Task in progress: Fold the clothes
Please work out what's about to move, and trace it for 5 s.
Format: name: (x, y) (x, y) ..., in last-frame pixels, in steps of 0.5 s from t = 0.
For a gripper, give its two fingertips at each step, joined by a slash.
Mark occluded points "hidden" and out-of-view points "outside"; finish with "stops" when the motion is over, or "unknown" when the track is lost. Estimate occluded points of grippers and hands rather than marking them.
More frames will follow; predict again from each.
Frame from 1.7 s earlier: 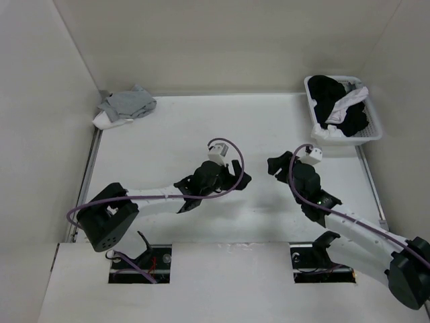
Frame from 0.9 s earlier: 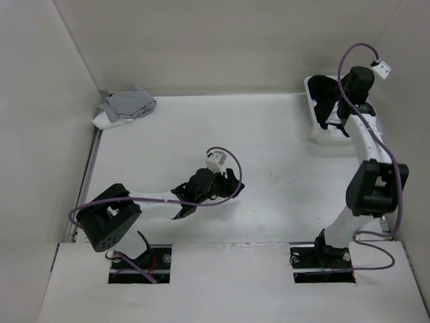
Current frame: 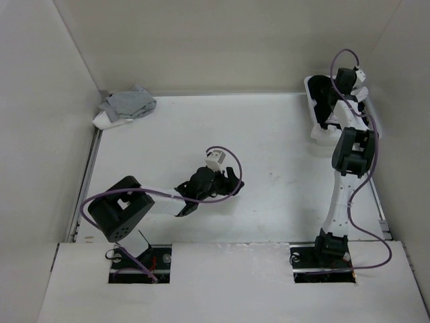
black tank top: (327, 97) (289, 135) (251, 170) (215, 178) (214, 172) (217, 168) (221, 164) stops
robot's left gripper: (231, 180)/(243, 183) (224, 169)/(236, 171) (179, 154)/(191, 150) (172, 168)/(184, 162) (166, 181)/(179, 174) (174, 182)/(178, 180) (171, 174)/(173, 173) (176, 170)/(185, 166) (169, 193)/(178, 189) (181, 184)/(182, 183) (173, 196)/(183, 191)
robot's right gripper: (327, 91)/(327, 91) (328, 49)/(328, 49) (288, 84)/(288, 84) (221, 107)/(225, 109) (234, 146)/(235, 146) (252, 178)/(260, 179) (258, 167)/(258, 167) (267, 126)/(275, 130) (263, 177)/(270, 179) (264, 187)/(271, 189) (263, 191)/(271, 193)

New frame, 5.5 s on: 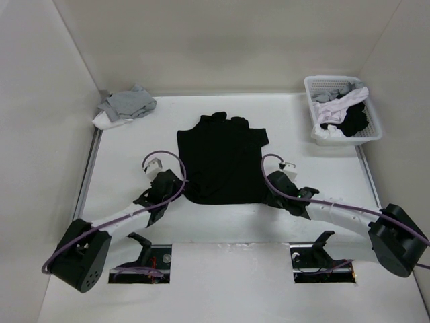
black tank top: (222, 161) (222, 161) (222, 161) (222, 161) (222, 161) (222, 156) (221, 153) (221, 153) (221, 153) (223, 149) (223, 148)
robot's left gripper: (177, 187)/(184, 183) (175, 189)/(182, 185) (181, 184)/(189, 179) (177, 186)/(184, 182) (182, 185)/(187, 182) (166, 161)/(168, 160) (159, 191)/(168, 186) (183, 194)/(191, 190) (193, 185)/(197, 183) (191, 170)/(193, 169) (109, 110)/(110, 110)
robot's right gripper: (262, 197)/(270, 199) (261, 196)/(267, 198) (259, 196)/(266, 198) (259, 197)/(266, 199) (259, 198)/(264, 199) (268, 180)/(268, 180) (277, 191)/(277, 191) (277, 192)/(277, 192) (276, 192)/(276, 192) (275, 186)/(275, 186) (362, 111)/(362, 111)

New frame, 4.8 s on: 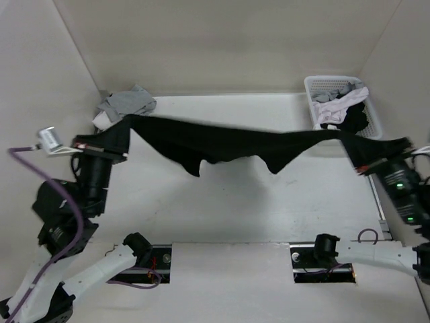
black tank top: (225, 144) (221, 154) (215, 99) (215, 103) (219, 130) (219, 154) (219, 154) (219, 137) (219, 127) stops
robot's left gripper: (129, 117)/(131, 116) (123, 81)/(125, 80) (147, 62)/(149, 61) (121, 22)/(122, 20) (146, 121)/(148, 120) (152, 179)/(154, 178) (155, 162)/(157, 160) (167, 97)/(169, 96) (161, 113)/(168, 105) (164, 152)/(171, 144) (168, 150)/(170, 147)
robot's right gripper: (337, 129)/(337, 129) (327, 75)/(327, 75) (280, 33)/(280, 33) (300, 0)/(300, 0) (277, 129)/(277, 129) (269, 209)/(269, 209) (273, 178)/(273, 178) (277, 109)/(277, 109) (269, 104)/(275, 108) (265, 152)/(273, 156) (267, 158)/(274, 162)

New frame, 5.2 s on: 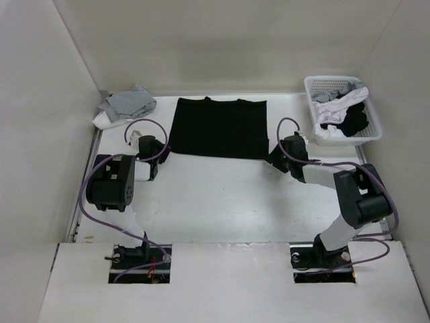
black tank top: (219, 129) (217, 129) (214, 130) (213, 137) (211, 177) (208, 215) (209, 177) (209, 148) (209, 154) (208, 160) (211, 163)
robot's left gripper: (168, 149)/(170, 146) (162, 152)/(163, 151) (162, 152)/(162, 151) (159, 154)/(160, 152) (123, 145)/(124, 144) (151, 166)/(152, 165) (158, 124)/(159, 123) (154, 142)/(155, 140) (147, 170)/(148, 168) (150, 165)/(153, 160) (176, 163)/(181, 159)
robot's right gripper: (266, 158)/(273, 163) (263, 154)/(268, 157) (261, 155)/(265, 158) (264, 158)/(264, 158) (289, 171)/(289, 171) (279, 166)/(279, 166) (266, 125)/(266, 125) (267, 142)/(267, 142) (264, 173)/(264, 173) (257, 169)/(265, 173) (254, 165)/(254, 165)

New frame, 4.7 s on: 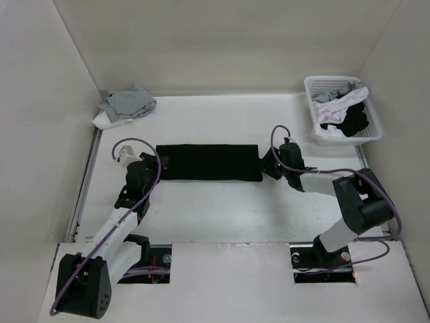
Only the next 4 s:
black tank top: (208, 162) (214, 164) (226, 165) (219, 166) (208, 168) stops
robot's left gripper: (161, 162)/(166, 157) (177, 163)/(182, 159) (183, 164)/(188, 160) (173, 158)/(177, 154) (164, 163)/(169, 158) (190, 170)/(198, 166) (160, 174)/(173, 165) (152, 182)/(165, 171) (155, 180)/(167, 169)
robot's right gripper: (255, 166)/(262, 170) (255, 166)/(255, 166) (273, 154)/(273, 154) (216, 154)/(216, 154) (187, 164)/(199, 163) (237, 166)/(241, 166) (265, 167)/(278, 171) stops

